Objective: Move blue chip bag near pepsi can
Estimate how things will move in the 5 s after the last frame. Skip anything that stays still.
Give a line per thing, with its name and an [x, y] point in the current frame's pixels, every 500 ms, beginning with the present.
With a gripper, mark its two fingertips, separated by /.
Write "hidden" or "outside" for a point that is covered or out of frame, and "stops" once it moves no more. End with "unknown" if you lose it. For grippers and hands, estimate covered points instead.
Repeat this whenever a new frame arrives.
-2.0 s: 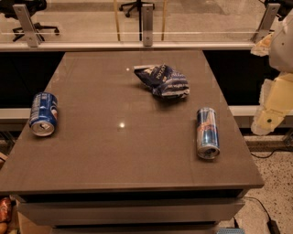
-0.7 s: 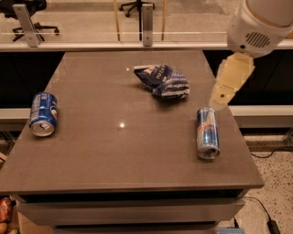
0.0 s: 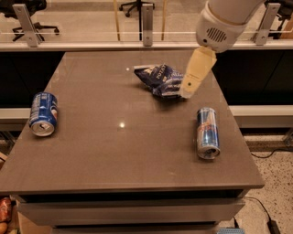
robot gripper: [184, 96]/[195, 64] [168, 93]/[179, 63] [154, 92]/[167, 64] [145, 97]/[158, 65] [141, 103]/[156, 68] [140, 108]/[156, 71] [141, 111]/[158, 74] [146, 105]/[159, 77] [151, 98]/[159, 80] [155, 93]/[159, 80] [155, 88]/[160, 77]

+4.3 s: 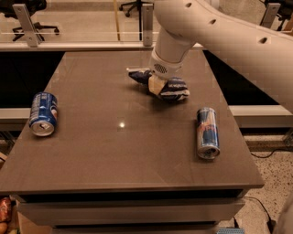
blue chip bag: [160, 84] [159, 82] [158, 79] [157, 74] [157, 63] [155, 61] [141, 59] [121, 58] [104, 67] [90, 77] [80, 86]
robot gripper: [155, 94]/[159, 81] [155, 90]/[159, 78] [156, 85]/[160, 75] [157, 79]/[160, 69] [159, 68]/[161, 58] [157, 66]/[158, 56] [145, 64]/[144, 53] [128, 63]/[124, 51] [112, 71]/[105, 58] [97, 80]/[90, 68] [86, 89]/[79, 77]

